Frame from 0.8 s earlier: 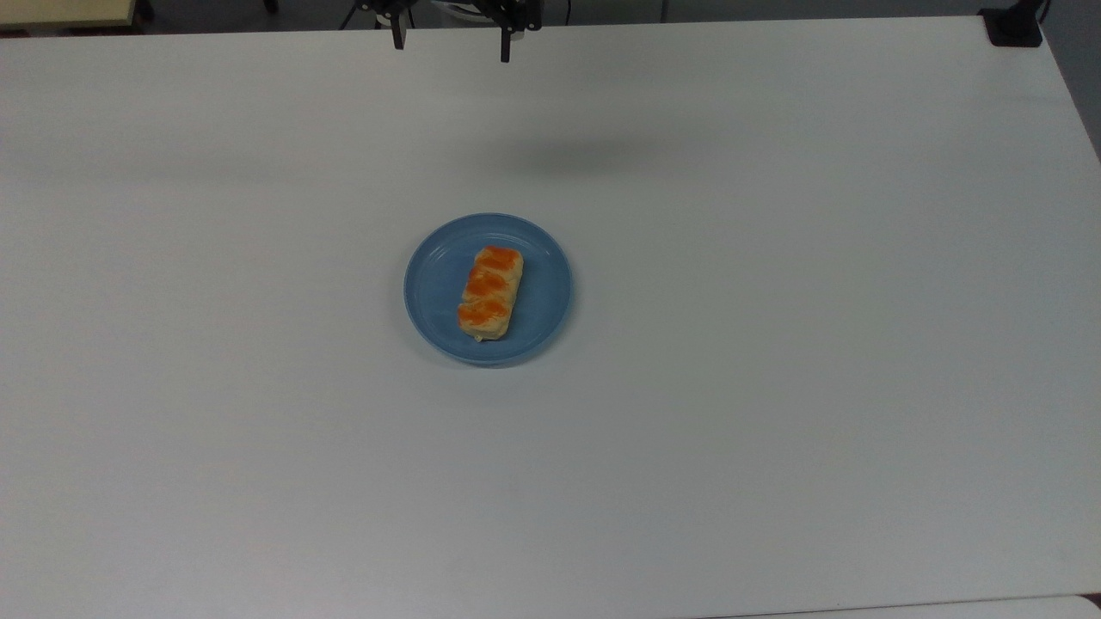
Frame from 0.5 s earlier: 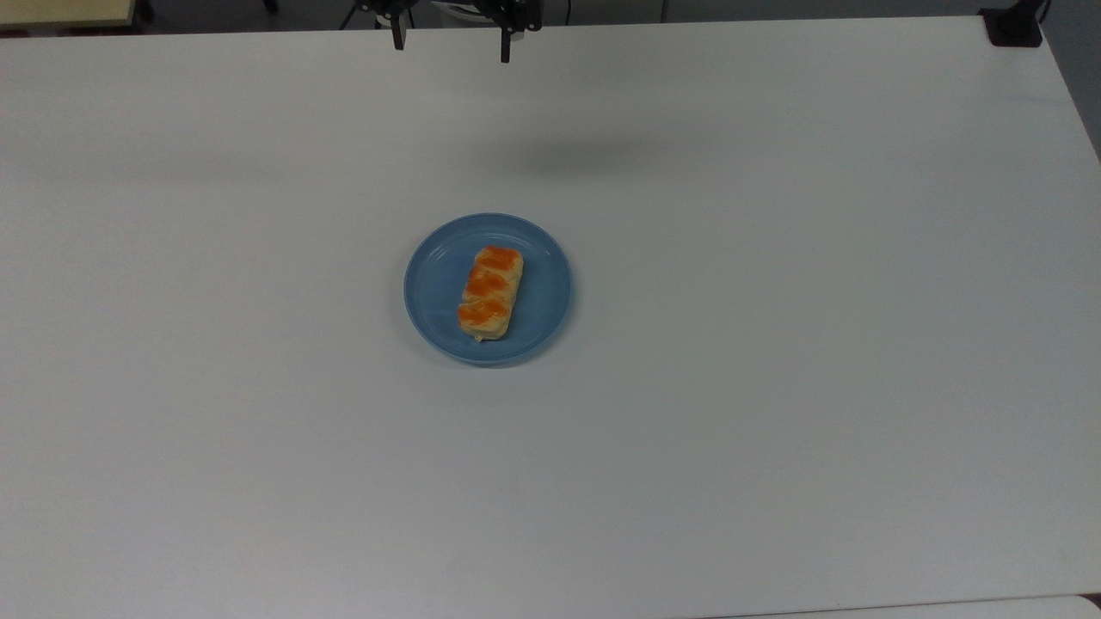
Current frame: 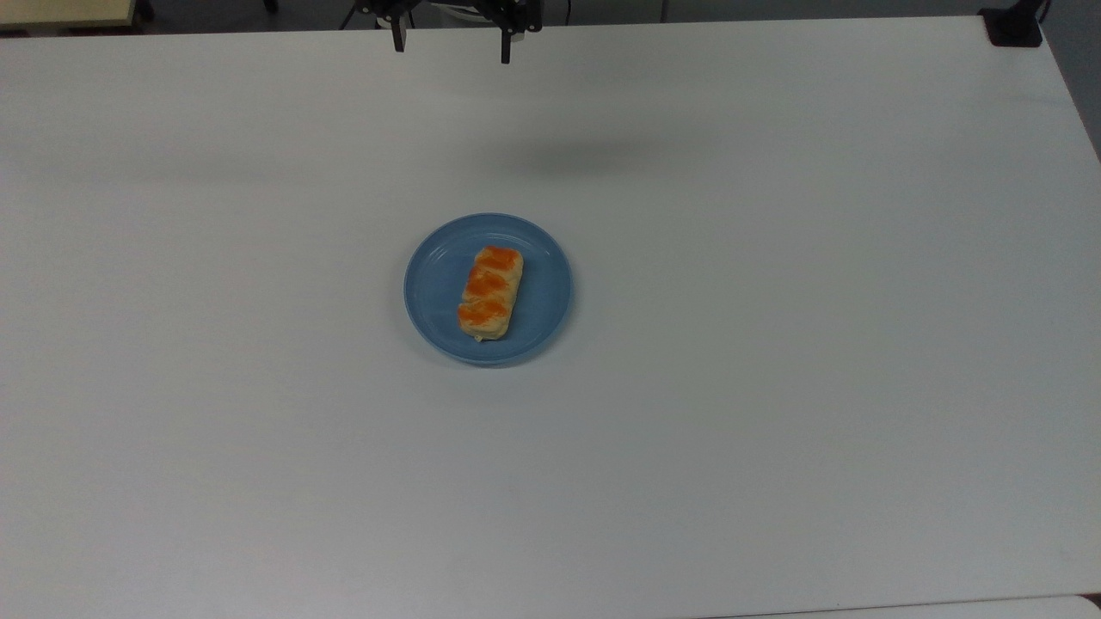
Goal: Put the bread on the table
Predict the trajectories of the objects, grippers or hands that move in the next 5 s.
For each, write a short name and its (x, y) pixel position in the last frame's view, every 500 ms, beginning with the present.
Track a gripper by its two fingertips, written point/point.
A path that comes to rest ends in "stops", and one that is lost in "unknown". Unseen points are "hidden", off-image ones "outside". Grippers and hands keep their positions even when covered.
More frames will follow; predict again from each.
golden bread roll: (490, 292) (490, 292) (490, 292) (490, 292) (490, 292) (491, 291) (542, 283) (632, 274) (646, 280) stops
gripper: (407, 45)/(501, 56) (405, 67)/(497, 78) (417, 179)/(502, 189) (434, 258)/(510, 272) (457, 273)/(528, 287) (477, 281)/(508, 287) (526, 266)/(554, 269) (625, 249)/(662, 252) (601, 257)/(674, 263) (531, 182)/(615, 191) (428, 65)/(522, 73)

